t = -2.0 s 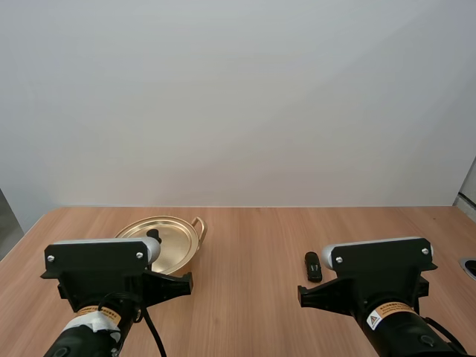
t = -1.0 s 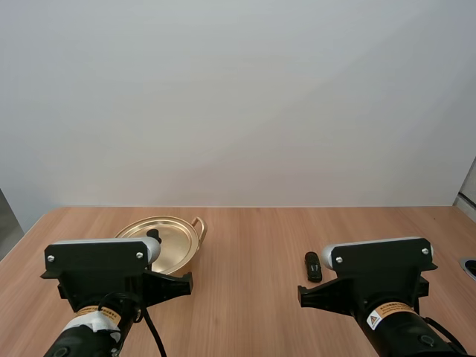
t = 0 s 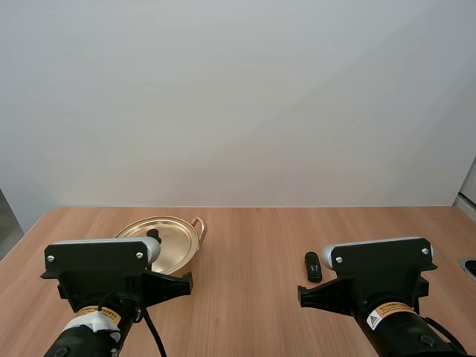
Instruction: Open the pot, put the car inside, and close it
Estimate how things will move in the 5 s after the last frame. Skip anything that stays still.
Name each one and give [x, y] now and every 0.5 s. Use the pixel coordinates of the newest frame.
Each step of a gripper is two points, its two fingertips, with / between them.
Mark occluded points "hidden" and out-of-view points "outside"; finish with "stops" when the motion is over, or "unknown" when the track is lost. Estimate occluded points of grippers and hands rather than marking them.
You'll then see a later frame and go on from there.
robot's left gripper: [148, 251]/[148, 251] [148, 251]/[148, 251] [148, 251]/[148, 251] [148, 251]/[148, 251] [148, 251]/[148, 251] [140, 223]/[140, 223] [99, 127]/[99, 127] [120, 134]/[120, 134] [126, 159]/[136, 164] [132, 211]/[164, 223] [136, 227]/[166, 238]
robot's right gripper: [340, 261]/[340, 261] [340, 261]/[340, 261] [340, 261]/[340, 261] [340, 261]/[340, 261] [340, 261]/[340, 261] [346, 237]/[346, 237] [373, 143]/[373, 143] [360, 170]/[360, 170] [346, 210]/[346, 210] stops

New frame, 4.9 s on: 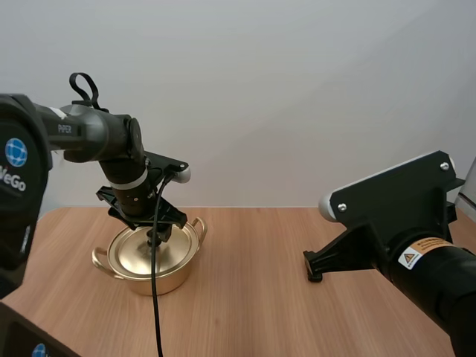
gold pot lid with black knob: [153, 246] [159, 200] [165, 153] [165, 102] [138, 29] [126, 0] [125, 0] [124, 0] [121, 0] [115, 0] hidden
black toy car: [313, 267] [313, 267] [313, 267] [313, 267] [313, 267] [313, 267] [313, 267] [312, 264] [301, 219] [218, 161] [151, 230]
robot's left gripper: [136, 225]/[166, 236] [145, 230]/[158, 234] [155, 177]/[168, 181] [147, 81]/[166, 85] outside/[134, 3] outside outside outside outside outside outside
robot's right gripper: [345, 210]/[345, 210] [345, 210]/[345, 210] [343, 218]/[343, 218] [335, 215]/[335, 215] [311, 215]/[337, 206] [298, 258]/[328, 249] [297, 265]/[325, 257] [302, 270]/[318, 265] [294, 225]/[308, 219] [205, 166]/[218, 159] [148, 240]/[159, 228]

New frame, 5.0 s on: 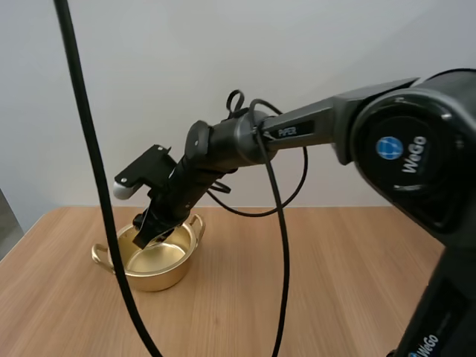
gold pot lid with black knob: hidden hidden hidden hidden [91, 0] [126, 136] [150, 206] [155, 241] [161, 245] stops
gold two-handled pot: [152, 254] [155, 255] [158, 254] [158, 254] [158, 254] [158, 254] [158, 254] [156, 255] [160, 253] stops
black toy car: [151, 230] [159, 250] [161, 260] [161, 260] [161, 260] [161, 260] [161, 260] hidden hidden hidden hidden
robot's left gripper: outside outside outside outside outside [115, 128]/[134, 134] [143, 198]/[158, 200] [149, 228]/[163, 229] [156, 233]/[173, 235] [126, 173]/[165, 179] [115, 210]/[153, 217]
robot's right gripper: [148, 240]/[159, 228] [161, 265]/[169, 252] [154, 266]/[171, 243] [158, 209]/[162, 203] [249, 116]/[249, 116] [345, 70]/[345, 70] [348, 68]/[348, 68] [349, 70]/[349, 70] [349, 74]/[349, 74] [343, 119]/[343, 119] [345, 195]/[345, 195]

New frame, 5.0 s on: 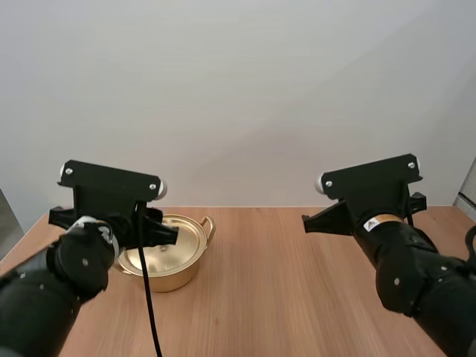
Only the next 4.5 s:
robot's left gripper: [115, 210]/[153, 217] [131, 224]/[139, 224] [151, 233]/[159, 233] [148, 253]/[156, 253] [147, 252]/[155, 252] [147, 252]/[155, 252] [147, 252]/[155, 252] [147, 252]/[155, 252] [145, 252]/[153, 252] [134, 256]/[142, 254]
robot's right gripper: [345, 195]/[345, 195] [339, 208]/[339, 208] [330, 226]/[330, 226] [335, 251]/[335, 251] [336, 257]/[336, 257] [341, 251]/[341, 251] [350, 259]/[350, 259] stops

